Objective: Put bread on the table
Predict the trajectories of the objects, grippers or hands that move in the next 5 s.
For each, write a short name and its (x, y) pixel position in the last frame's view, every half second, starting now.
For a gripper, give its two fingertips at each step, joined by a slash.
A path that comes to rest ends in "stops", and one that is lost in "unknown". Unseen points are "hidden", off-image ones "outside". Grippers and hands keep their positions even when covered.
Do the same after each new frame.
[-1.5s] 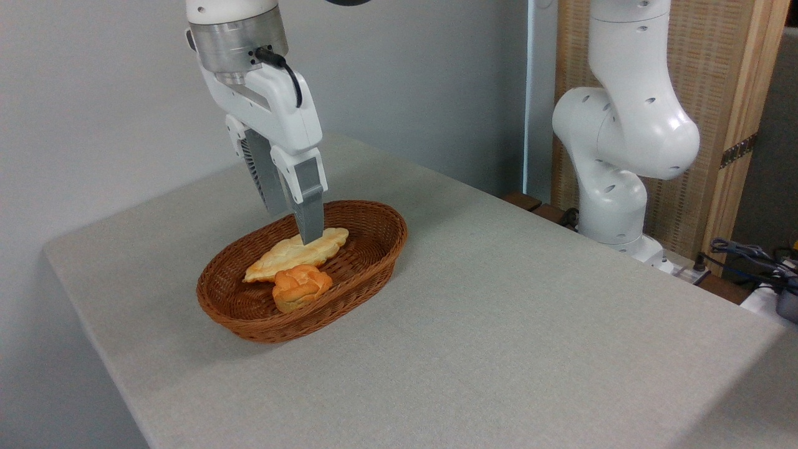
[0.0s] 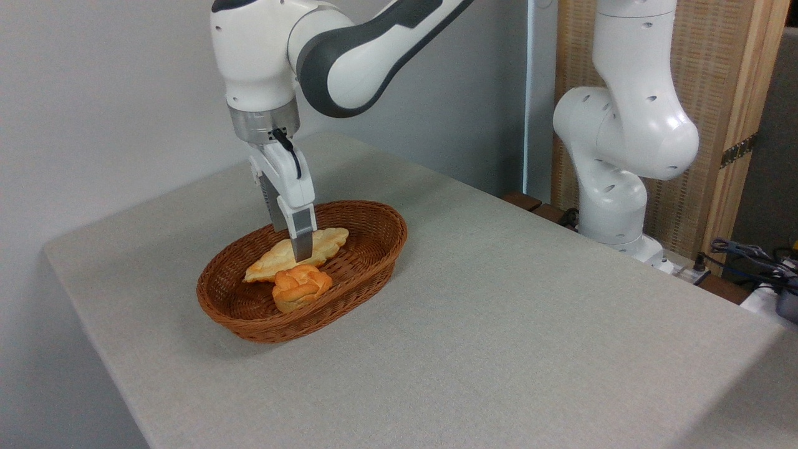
robot gripper: (304, 259)/(281, 231) (318, 264)/(295, 240) (317, 267)/(297, 245) (307, 259)/(295, 247) (298, 231)/(288, 222) (297, 232)/(288, 223) (300, 233)/(289, 220) (303, 234)/(291, 216) (315, 248)/(302, 227) (324, 268)/(311, 246) (325, 268)/(312, 247)

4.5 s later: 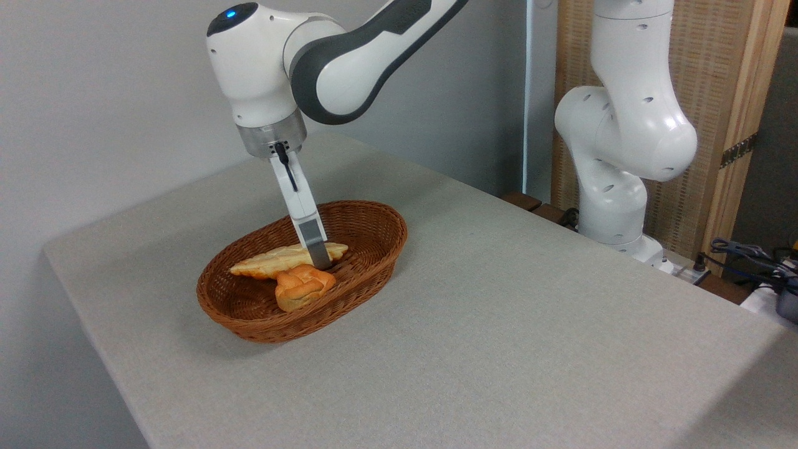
long pale leaf-shaped bread: (289, 259) (288, 259) (288, 260) (287, 261) (288, 261) (289, 259) (289, 256) (288, 253) (314, 291) (347, 326) (374, 344)
robot gripper: (324, 268)/(311, 246) (325, 268)/(312, 247) (323, 268)/(310, 247) (321, 269)/(308, 247) (323, 271)/(310, 250) (323, 271)/(311, 251) (321, 264)/(311, 248) (318, 258)/(311, 246) (353, 285)/(339, 271) (372, 309)/(350, 288) (357, 291)/(327, 263)

